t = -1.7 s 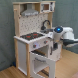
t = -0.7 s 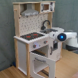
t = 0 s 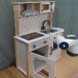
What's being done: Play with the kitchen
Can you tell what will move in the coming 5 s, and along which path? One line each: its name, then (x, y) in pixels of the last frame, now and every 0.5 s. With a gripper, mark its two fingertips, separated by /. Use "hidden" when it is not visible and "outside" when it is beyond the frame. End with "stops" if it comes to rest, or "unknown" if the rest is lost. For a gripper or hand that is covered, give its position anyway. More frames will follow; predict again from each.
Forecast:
gripper: (54, 34)/(61, 37) (54, 34)/(61, 37) (53, 35)/(60, 37) (51, 36)/(58, 37) (49, 36)/(56, 37) (49, 34)/(55, 35) (49, 34)/(55, 35) (50, 34)/(55, 35) (50, 35)/(55, 36) (50, 36)/(54, 38) (50, 38)/(54, 40)

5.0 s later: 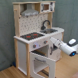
gripper: (50, 38)/(54, 40) (51, 36)/(55, 38) (52, 33)/(56, 35) (53, 31)/(58, 32) (54, 29)/(59, 30) (55, 26)/(60, 27) (56, 24)/(61, 25) (57, 22)/(61, 22) (56, 19)/(61, 19) (56, 16)/(60, 16) (54, 13)/(59, 13)

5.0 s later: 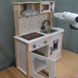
gripper: (54, 13)/(59, 13) (53, 13)/(57, 13) (51, 11)/(56, 10) (50, 9)/(55, 9) (48, 9)/(53, 9) (46, 10)/(50, 9) (44, 10)/(48, 9) (43, 9)/(47, 9) (44, 9)/(44, 9) (44, 9)/(44, 9) (45, 9)/(45, 9)

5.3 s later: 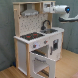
white toy microwave door: (49, 7) (50, 7) (50, 7) (51, 8) stops
gripper: (46, 9)/(46, 9) (48, 9)/(48, 9) (50, 9)/(50, 9) (52, 9)/(52, 9) (50, 9)/(54, 9) (51, 5)/(55, 5) (54, 0)/(57, 1) (53, 1)/(57, 2) (51, 1)/(55, 2) (49, 0)/(54, 2) outside/(52, 1)

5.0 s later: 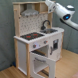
gripper: outside/(52, 1) outside/(50, 1) outside/(48, 2) outside/(47, 4) (44, 1)/(47, 7) (44, 3)/(47, 8) (45, 4)/(46, 10) (46, 4)/(46, 11) (46, 5)/(46, 12) (46, 5)/(45, 12) (46, 5)/(45, 11)

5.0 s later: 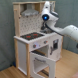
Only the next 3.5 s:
white toy microwave door: (51, 8) (51, 8) (52, 8) (54, 8) (55, 8) (57, 7) (59, 7) (60, 7)
gripper: (46, 5)/(45, 11) (46, 8)/(46, 8) (47, 8)/(47, 8) (51, 7)/(51, 7) (55, 8)/(55, 8) (58, 8)/(58, 8) (61, 9)/(61, 9) (65, 9)/(65, 9)

